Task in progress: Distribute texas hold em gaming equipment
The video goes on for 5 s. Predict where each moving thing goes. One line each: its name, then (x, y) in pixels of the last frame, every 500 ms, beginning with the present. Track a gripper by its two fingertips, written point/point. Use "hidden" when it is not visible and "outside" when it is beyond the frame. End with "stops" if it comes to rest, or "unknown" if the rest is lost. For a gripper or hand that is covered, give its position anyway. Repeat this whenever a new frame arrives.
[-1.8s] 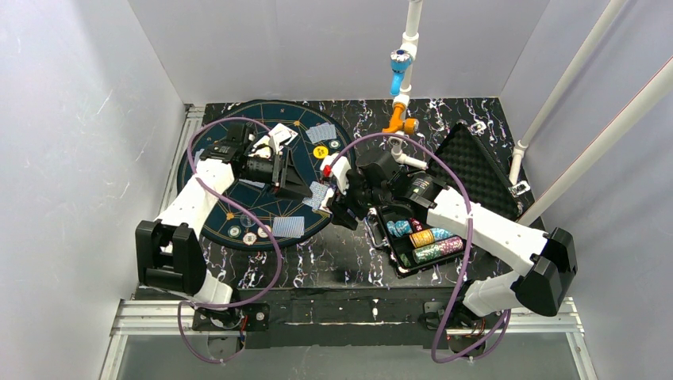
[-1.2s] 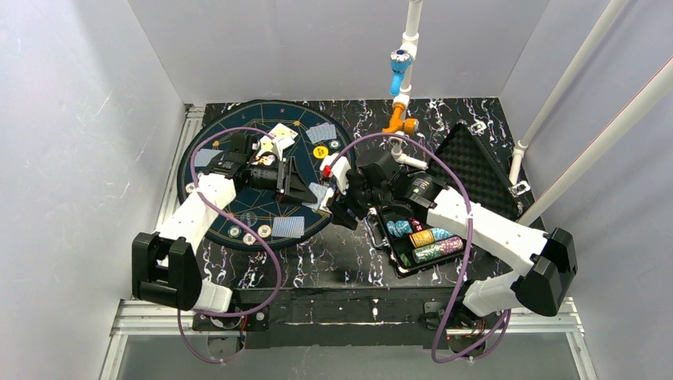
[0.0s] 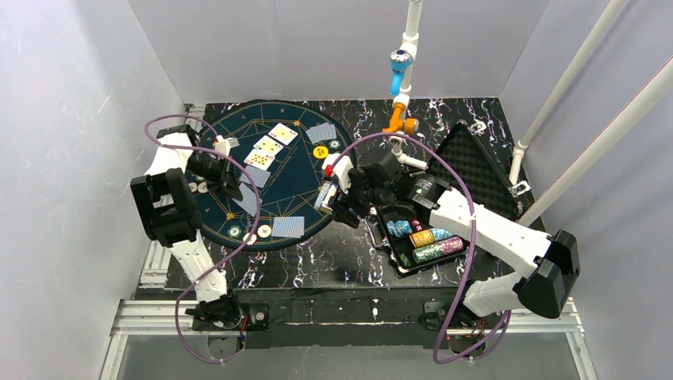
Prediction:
blue and yellow card deck box: (326, 196) (326, 196) (325, 195) (323, 195) (322, 197) (320, 199) (320, 193) (321, 191) (320, 191) (308, 190) (300, 188)
left gripper: (240, 199)/(243, 196) (234, 198)/(237, 194) (221, 185)/(229, 181) (219, 177)/(233, 170) (250, 195)/(266, 182) (280, 213)/(299, 193) (285, 192)/(290, 185) (305, 194)/(311, 182) (316, 201)/(320, 191) (299, 197)/(304, 189) (288, 192)/(295, 184)

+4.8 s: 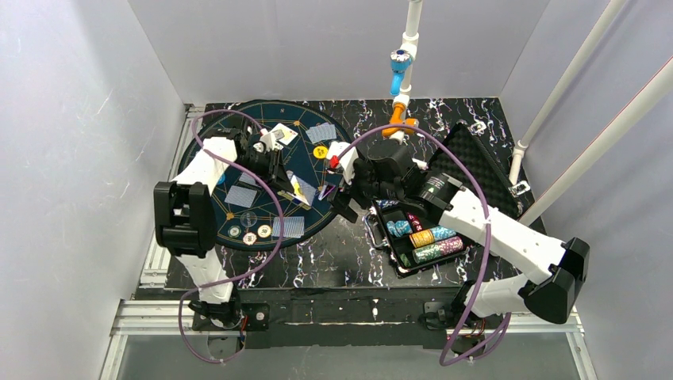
purple-edged dark marker: (327, 191) (327, 191) (327, 191) (327, 191) (327, 191) (327, 191) (327, 190) (328, 189) hidden hidden (225, 163)
left gripper: (288, 194)/(294, 187) (288, 189)/(295, 182) (287, 183)/(295, 177) (288, 175)/(298, 169) (302, 185)/(312, 177) (315, 194)/(325, 184) (318, 192)/(328, 183) (321, 188)/(329, 182) (263, 167)/(272, 164) (208, 149)/(217, 149) (217, 158)/(225, 156)

